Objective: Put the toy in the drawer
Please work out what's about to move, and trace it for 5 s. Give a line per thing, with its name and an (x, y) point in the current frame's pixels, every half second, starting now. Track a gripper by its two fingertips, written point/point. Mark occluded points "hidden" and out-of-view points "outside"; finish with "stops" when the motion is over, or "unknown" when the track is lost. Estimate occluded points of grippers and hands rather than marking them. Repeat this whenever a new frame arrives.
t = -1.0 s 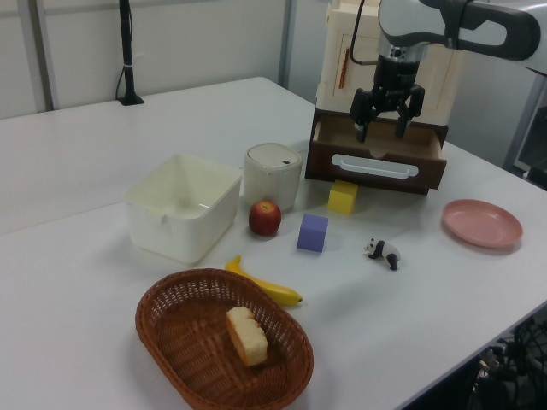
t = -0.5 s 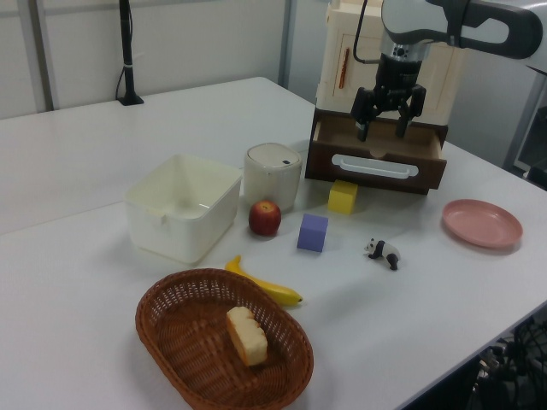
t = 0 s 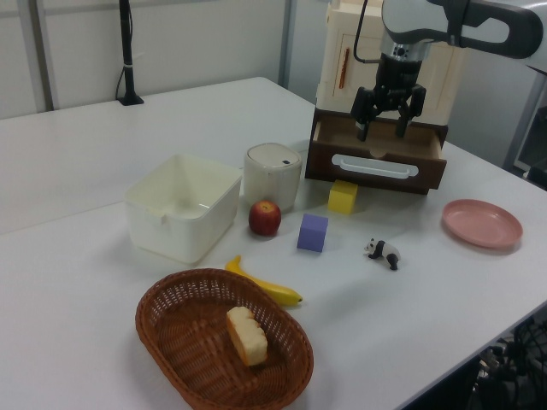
black and white panda toy: (383, 253) (383, 253) (383, 253) (383, 253) (383, 253) (383, 253) (383, 253) (383, 253) (384, 251) (384, 249) (375, 231)
gripper: (397, 136)/(362, 140) (396, 138)/(367, 147) (398, 163)/(371, 173) (406, 186)/(380, 201) (410, 204)/(385, 221) (404, 221)/(381, 239) (401, 235)/(379, 254) (400, 239)/(380, 258) (393, 247)/(385, 255) (393, 247)/(385, 254) (385, 229)/(376, 236)

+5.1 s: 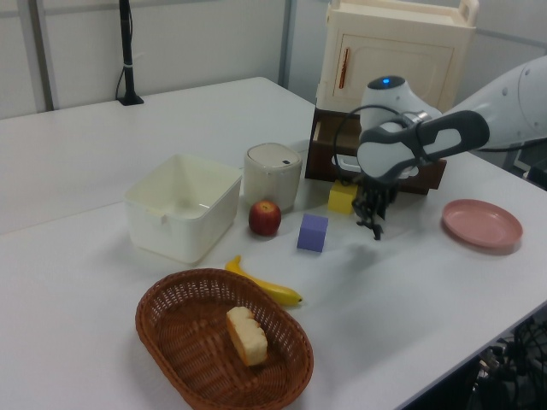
black and white panda toy: (371, 224) (354, 188) (361, 147) (384, 130) (397, 126) (397, 130) (394, 138) (384, 152) (368, 154) stops
gripper: (380, 220)/(371, 227) (360, 183)/(349, 188) (369, 146)/(356, 148) (393, 130)/(380, 131) (405, 127)/(392, 126) (404, 131)/(392, 131) (402, 138)/(390, 138) (403, 141)/(389, 141) (405, 141)/(386, 142) (406, 118)/(374, 119) (368, 130)/(332, 130)

